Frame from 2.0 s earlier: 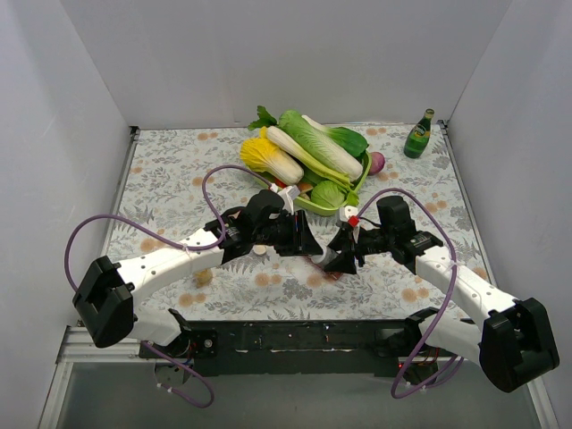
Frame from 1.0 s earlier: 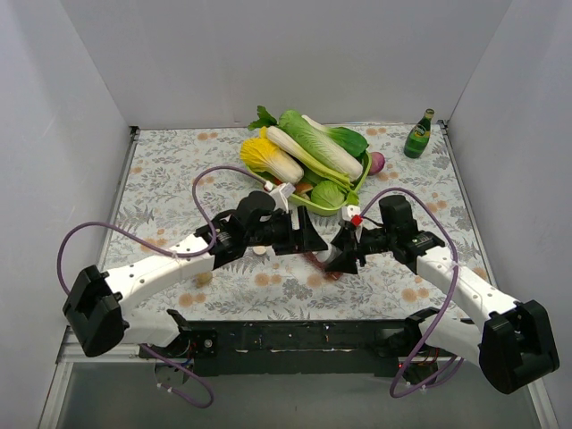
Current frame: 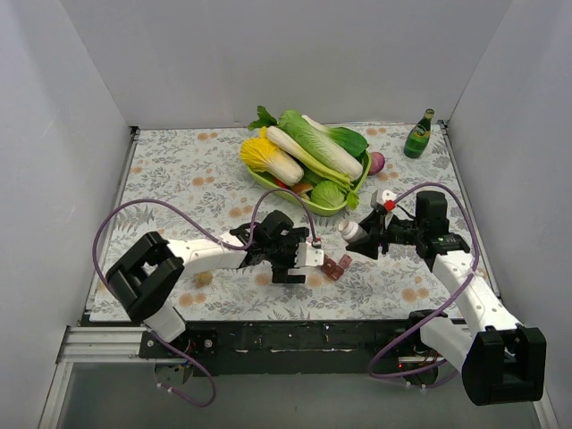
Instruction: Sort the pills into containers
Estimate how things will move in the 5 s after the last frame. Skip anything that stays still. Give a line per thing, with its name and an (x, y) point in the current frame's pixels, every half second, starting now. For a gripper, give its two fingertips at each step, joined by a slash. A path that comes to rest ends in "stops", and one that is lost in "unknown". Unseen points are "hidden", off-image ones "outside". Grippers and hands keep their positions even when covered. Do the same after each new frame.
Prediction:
white pill bottle: (353, 232) (356, 231) (358, 231) (358, 236) (368, 182) (375, 141) (366, 168) (358, 195) (348, 238) (347, 256) (346, 259)
red weekly pill organizer: (317, 256) (318, 256) (311, 257) (299, 260) stops
robot's left gripper: (299, 247)/(296, 278) (313, 237)/(309, 264) (302, 250)/(303, 262) (287, 249)/(295, 272) (278, 223)/(295, 251) (265, 221)/(286, 245) (259, 225)/(280, 251) (254, 227)/(276, 257) (237, 224)/(266, 242) (229, 224)/(260, 242) (229, 224)/(260, 242)
robot's right gripper: (346, 245)/(350, 230) (348, 243)/(352, 228) (350, 242)/(354, 227) (353, 250)/(356, 234) (350, 208)/(352, 190) (374, 134)/(381, 113) (379, 123)/(382, 101) (346, 205)/(349, 184) (341, 257)/(343, 241) (346, 270)/(347, 253) (349, 272)/(349, 256)

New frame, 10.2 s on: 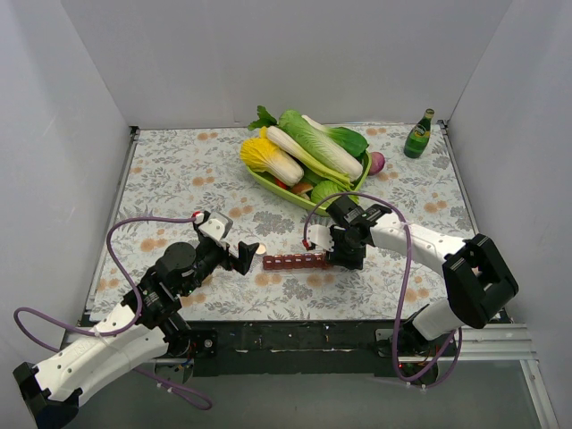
white pill bottle: (336, 253) (335, 253) (335, 253) (335, 253) (335, 253) (337, 250) (330, 236) (322, 222) (325, 222) (328, 223) (330, 221)
robot's left gripper: (229, 224)/(259, 242) (229, 223)/(259, 242) (229, 223)/(259, 242) (229, 223)/(259, 242) (229, 223)/(259, 242) (228, 223)/(258, 242) (251, 228)/(279, 236) (239, 237)/(263, 223) (241, 248)/(263, 240) (243, 249)/(254, 247) (249, 249)/(253, 248)
robot's right gripper: (350, 268)/(351, 251) (350, 268)/(350, 251) (351, 267)/(351, 250) (351, 267)/(351, 250) (349, 268)/(350, 251) (347, 268)/(349, 251) (328, 249)/(331, 231) (315, 236)/(312, 216) (317, 240)/(316, 220) (321, 234)/(320, 214) (322, 235)/(321, 216)

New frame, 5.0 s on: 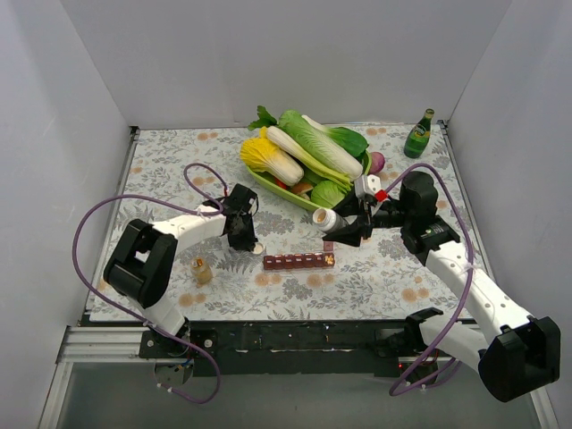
white bottle cap: (256, 248) (256, 243) (261, 256) (263, 262) (263, 264) hidden hidden (263, 264) (263, 264) (263, 265) hidden
robot's left gripper: (249, 249)/(252, 248) (250, 243)/(252, 243) (256, 256)/(257, 256) (258, 264)/(259, 263) (256, 264)/(262, 263) (253, 261)/(264, 259) (262, 273)/(272, 274) (262, 263)/(271, 265) (253, 257)/(259, 257) (255, 263)/(257, 264) (241, 231)/(243, 231)

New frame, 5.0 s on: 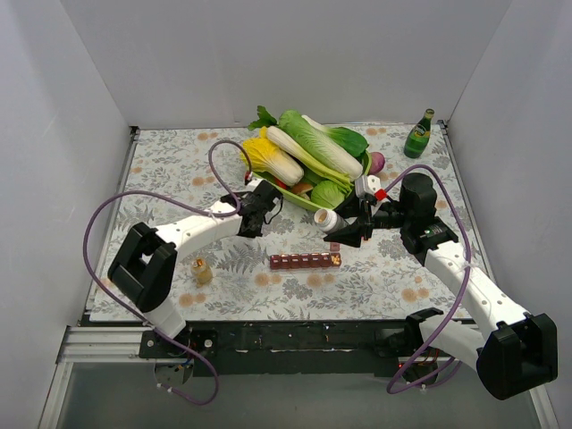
robot's left gripper: (242, 231)/(243, 231) (203, 223)/(204, 224) (200, 225)/(201, 225) (198, 226)/(202, 227) (199, 230)/(203, 231) (201, 226)/(221, 226) (231, 220)/(263, 215) (292, 209)/(308, 212) (309, 215)/(328, 214) (319, 215)/(337, 213) (321, 216)/(335, 215)

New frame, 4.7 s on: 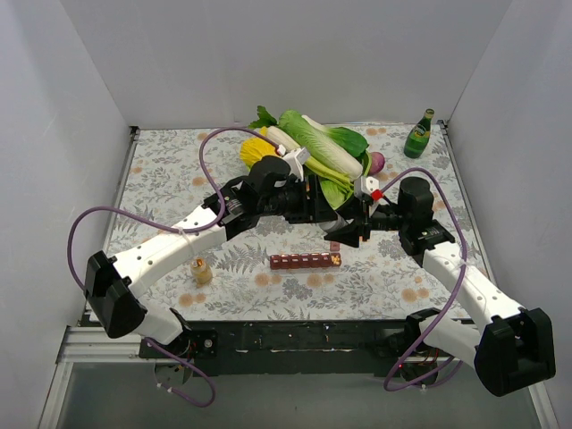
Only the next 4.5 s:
white pill bottle: (333, 223) (333, 223) (333, 222) (333, 222) (333, 222) (328, 222) (307, 223) (271, 228) (262, 234) (262, 234)
robot's left gripper: (321, 216)/(335, 215) (320, 216)/(335, 215) (315, 219)/(336, 217) (320, 217)/(331, 216) (320, 217)/(331, 217) (315, 217)/(326, 216) (294, 217)/(305, 215) (259, 220)/(271, 219) (254, 227)/(265, 227) (244, 226)/(272, 225)

